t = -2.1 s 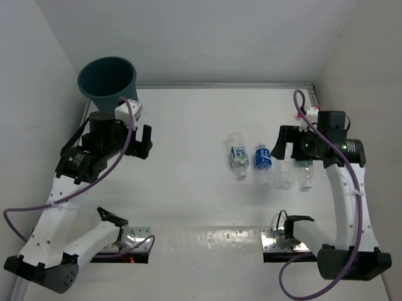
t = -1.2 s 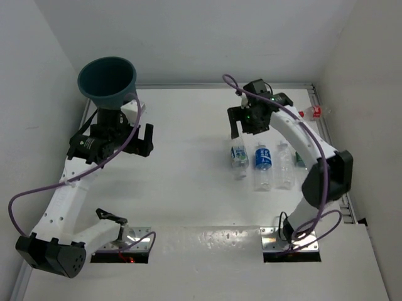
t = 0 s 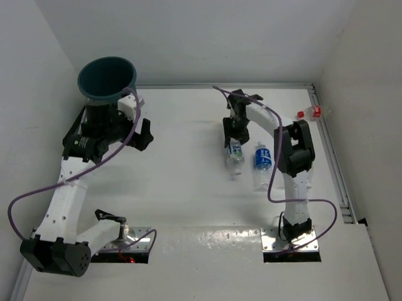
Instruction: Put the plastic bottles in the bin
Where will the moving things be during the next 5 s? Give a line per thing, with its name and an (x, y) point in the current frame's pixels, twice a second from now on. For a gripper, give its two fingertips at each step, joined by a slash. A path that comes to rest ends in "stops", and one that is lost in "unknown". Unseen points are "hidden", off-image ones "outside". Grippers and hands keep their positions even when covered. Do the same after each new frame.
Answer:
clear bottle with blue-green label: (234, 156) (214, 141) (209, 139) (212, 143) (212, 149) (209, 154) hidden (106, 67) (119, 85) hidden hidden
robot's left gripper: (133, 126)/(152, 137) (174, 131)/(177, 156) (209, 142)/(211, 159) (217, 137)/(219, 154) (218, 141)/(219, 153) (213, 142)/(218, 156) (111, 1)/(136, 7) (93, 54)/(108, 51) (93, 50)/(115, 47) (94, 42)/(121, 46) (116, 58)/(142, 66)
robot's right gripper: (228, 146)/(237, 146) (204, 132)/(209, 137) (200, 130)/(202, 138) (202, 135)/(204, 143) (202, 139)/(204, 147) (229, 94)/(233, 111) (269, 103)/(287, 111) (269, 116)/(287, 121) (266, 143)/(286, 148) (258, 162)/(278, 165) (250, 159)/(269, 163)

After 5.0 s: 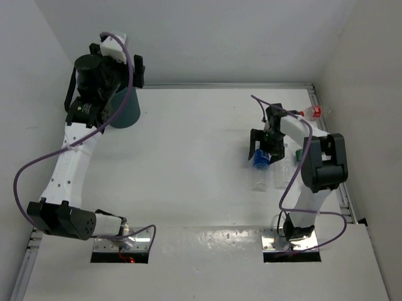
clear bottle with blue label: (261, 167) (253, 163) (226, 110) (210, 107) (203, 111) (180, 99) (115, 60) (102, 66) (112, 83) (112, 83) hidden
robot's left gripper: (116, 58)/(143, 66) (138, 80)/(160, 85) (187, 115)/(194, 123) (199, 116)/(202, 123) (205, 115)/(208, 121) (182, 104)/(187, 107) (91, 40)/(109, 41) (92, 69)/(108, 67) (78, 37)/(104, 38) (113, 47)/(142, 56) (118, 58)/(145, 66)
robot's right gripper: (250, 159)/(269, 163) (250, 157)/(258, 158) (221, 104)/(227, 104) (205, 103)/(211, 102) (198, 107)/(204, 106) (207, 95)/(221, 96) (245, 118)/(263, 118) (256, 136)/(275, 136) (275, 146)/(295, 148) (277, 160)/(296, 163) (272, 158)/(284, 160)

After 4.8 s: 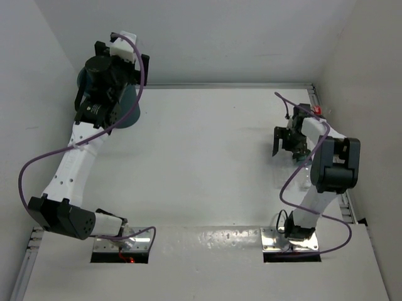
clear unlabelled bottle: (284, 166) (271, 149) (233, 86) (207, 87) (149, 55) (98, 37) (97, 68) (99, 82) (99, 82) hidden (97, 81)
clear bottle with green label: (304, 163) (304, 163) (304, 163) (304, 163) (304, 163) (304, 163) (304, 163) (304, 163) (304, 163) (302, 163) (257, 130)
robot's left gripper: (115, 54)/(143, 62) (139, 72)/(158, 83) (206, 104)/(212, 119) (219, 98)/(226, 109) (191, 79)/(197, 81) (93, 36)/(108, 37) (83, 61)/(99, 59) (73, 41)/(98, 39) (99, 22)/(130, 29) (120, 49)/(147, 56) (164, 80)/(178, 86)
robot's right gripper: (274, 155)/(292, 157) (262, 138)/(273, 140) (221, 72)/(229, 74) (203, 80)/(211, 81) (229, 56)/(242, 63) (286, 75)/(301, 85) (294, 101)/(310, 110) (299, 115)/(318, 123) (297, 140)/(316, 145) (295, 153)/(305, 155) (259, 116)/(265, 117)

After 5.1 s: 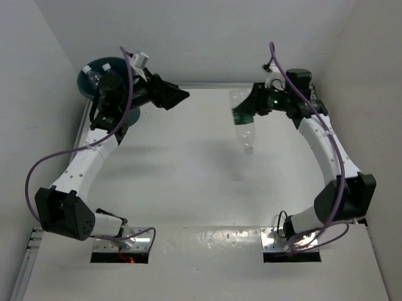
clear bottle with blue label: (115, 81) (115, 81) (115, 81) (115, 81) (115, 81) (113, 83) (105, 85) (102, 85) hidden (102, 85) (102, 85)
clear unlabelled bottle: (97, 81) (97, 81) (97, 81) (99, 82) (99, 83) (100, 87) hidden (102, 95) hidden hidden (102, 95)
clear bottle with green label: (243, 120) (210, 117) (206, 115) (156, 48) (103, 36) (113, 68) (117, 76) (117, 75) hidden hidden hidden
robot's left gripper: (177, 86)/(187, 92) (191, 83)/(198, 92) (200, 88)/(203, 95) (154, 35)/(163, 40) (81, 17)/(97, 16) (98, 55)/(111, 53) (97, 53)/(120, 52) (77, 1)/(111, 6) (130, 60)/(155, 66) (135, 58)/(160, 66) (145, 62)/(168, 69)
robot's right gripper: (238, 108)/(244, 108) (204, 107)/(208, 103) (199, 105)/(203, 101) (216, 97)/(227, 93) (242, 102)/(254, 102) (259, 102)/(272, 104) (277, 99)/(291, 105) (303, 85)/(320, 90) (311, 97)/(328, 107) (314, 99)/(327, 111) (310, 107)/(321, 118)

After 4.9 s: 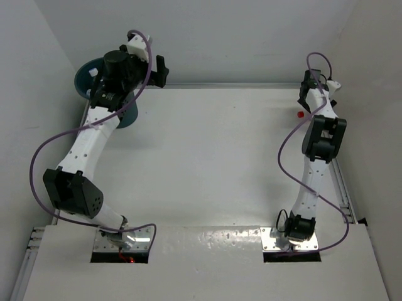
small bottle with red label and cap: (314, 112) (314, 112) (306, 118) (269, 110) (222, 99) (203, 107) (188, 105) (138, 84) (88, 63) (74, 48) (95, 60)
robot's left gripper: (145, 62)/(167, 69) (147, 63)/(170, 70) (148, 63)/(170, 70) (154, 81)/(172, 85) (178, 95)/(187, 94) (190, 93)/(197, 95) (192, 92)/(196, 94) (102, 34)/(113, 34) (72, 48)/(87, 46) (56, 36)/(72, 33) (81, 48)/(95, 45)
robot's right gripper: (310, 107)/(322, 118) (308, 109)/(319, 119) (304, 116)/(311, 121) (256, 117)/(265, 118) (219, 111)/(227, 103) (199, 121)/(206, 111) (193, 121)/(200, 110) (214, 119)/(230, 101) (233, 125)/(251, 112) (234, 128)/(251, 116) (234, 132)/(251, 121)

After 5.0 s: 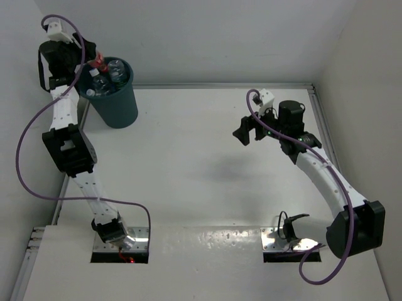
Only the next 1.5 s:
small bottle with red label and cap: (95, 58) (102, 72) hidden hidden
robot's left gripper: (80, 46)/(93, 43) (86, 56)/(105, 53) outside (148, 80)/(169, 92)
robot's right gripper: (234, 132)/(251, 121) (235, 133)/(252, 123) (236, 126)/(255, 118) (267, 118)/(290, 115)

